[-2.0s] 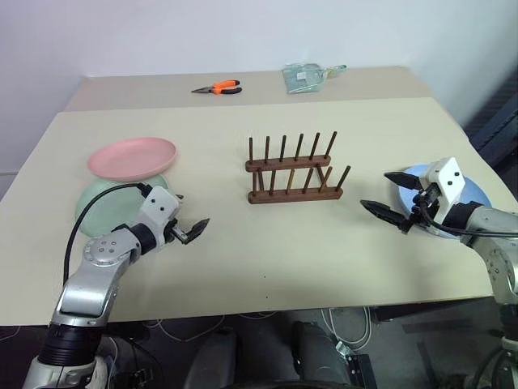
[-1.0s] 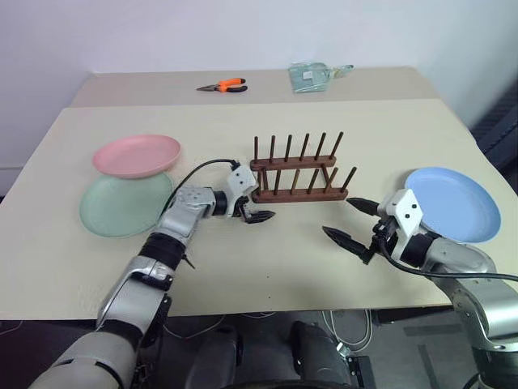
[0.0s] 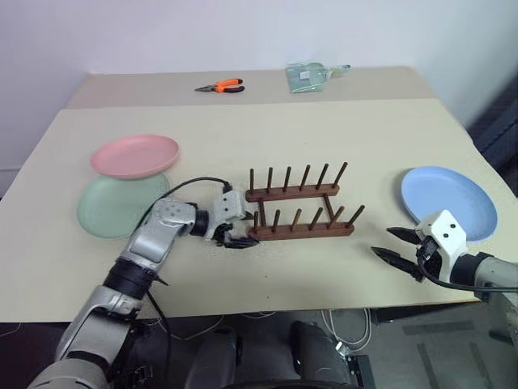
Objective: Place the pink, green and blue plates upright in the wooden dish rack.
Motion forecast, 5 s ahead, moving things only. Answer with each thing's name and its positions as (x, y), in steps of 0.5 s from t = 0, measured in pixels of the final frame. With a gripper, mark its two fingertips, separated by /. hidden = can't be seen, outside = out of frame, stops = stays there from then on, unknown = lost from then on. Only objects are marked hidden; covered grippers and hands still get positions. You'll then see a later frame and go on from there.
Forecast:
wooden dish rack: (301, 207) (305, 202) (301, 178) (300, 177) stops
pink plate: (135, 156) (135, 156) (135, 156) (135, 156) (135, 156) (158, 144) (164, 143) (167, 142) (172, 139) (184, 130) (228, 92)
green plate: (124, 201) (124, 201) (124, 201) (124, 201) (124, 201) (124, 201) (124, 201) (121, 200) (109, 198) (94, 195) (94, 195)
left gripper: (260, 241)/(254, 216) (255, 249)/(253, 245) (245, 195)/(238, 193) (170, 128)/(141, 127) (102, 172)/(89, 164) (126, 164)/(114, 163) (140, 142)/(131, 143) (144, 143)/(138, 146) (152, 147)/(146, 149) (159, 152)/(154, 153) (192, 111)/(187, 110)
right gripper: (371, 247)/(386, 229) (339, 243)/(342, 240) (332, 211)/(338, 205) (314, 224)/(335, 199) (308, 224)/(329, 196) (309, 226)/(330, 199) (310, 210)/(332, 180) (310, 215)/(331, 185) (311, 218)/(332, 189) (312, 217)/(333, 188) (304, 171)/(324, 128)

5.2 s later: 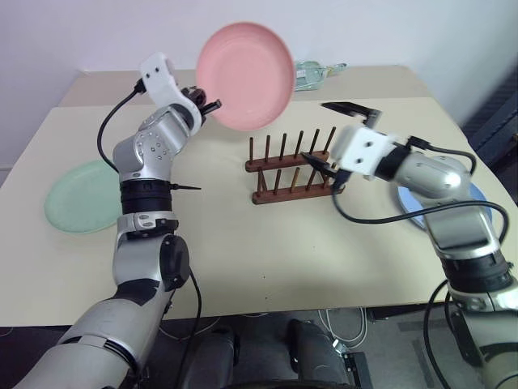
pink plate: (245, 76) (299, 76) (330, 66) (353, 74) (349, 110) (346, 139) stops
green plate: (94, 195) (94, 195) (94, 195) (94, 195) (94, 195) (94, 195) (94, 195) (130, 163) (212, 99) (248, 106) (271, 120)
left gripper: (206, 94)/(200, 92) (230, 93)/(217, 92) (207, 88)/(176, 92) (216, 142)/(188, 132) (233, 186)/(209, 167) (221, 194)/(195, 174) (140, 204)/(127, 198) (113, 173)/(107, 174) (167, 95)/(160, 98) (214, 82)/(194, 88) (227, 136)/(206, 129)
right gripper: (300, 152)/(321, 105) (297, 148)/(298, 118) (326, 121)/(328, 115) (345, 106)/(363, 100) (347, 116)/(370, 105) (372, 103)/(406, 87) (298, 160)/(321, 122) (251, 191)/(265, 139) (248, 179)/(256, 134) (263, 153)/(261, 147) (279, 146)/(285, 139)

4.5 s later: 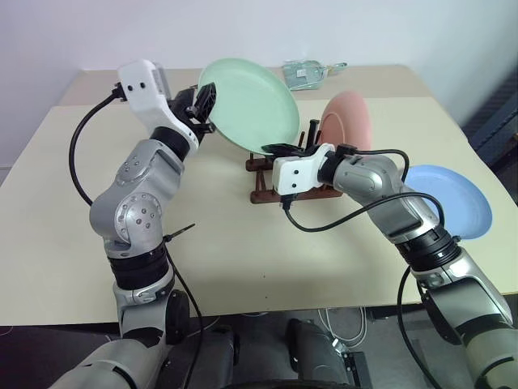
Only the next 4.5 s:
green plate: (248, 106) (271, 120) (294, 134) (308, 143) stops
blue plate: (446, 203) (446, 203) (446, 203) (446, 203) (446, 203) (394, 142) (310, 45) (267, 76) (269, 120) (270, 146)
left gripper: (214, 82)/(194, 88) (227, 136)/(206, 129) (240, 190)/(217, 170) (257, 228)/(235, 198) (279, 239)/(260, 205) (269, 238)/(251, 204) (245, 232)/(226, 202) (233, 230)/(213, 201) (231, 230)/(210, 200) (227, 229)/(207, 201)
right gripper: (263, 153)/(261, 147) (279, 146)/(285, 139) (295, 139)/(310, 130) (329, 157)/(349, 148) (389, 213)/(409, 203) (371, 148)/(381, 144) (317, 25)/(324, 24) (288, 21)/(298, 15) (316, 52)/(331, 38) (372, 116)/(389, 99)

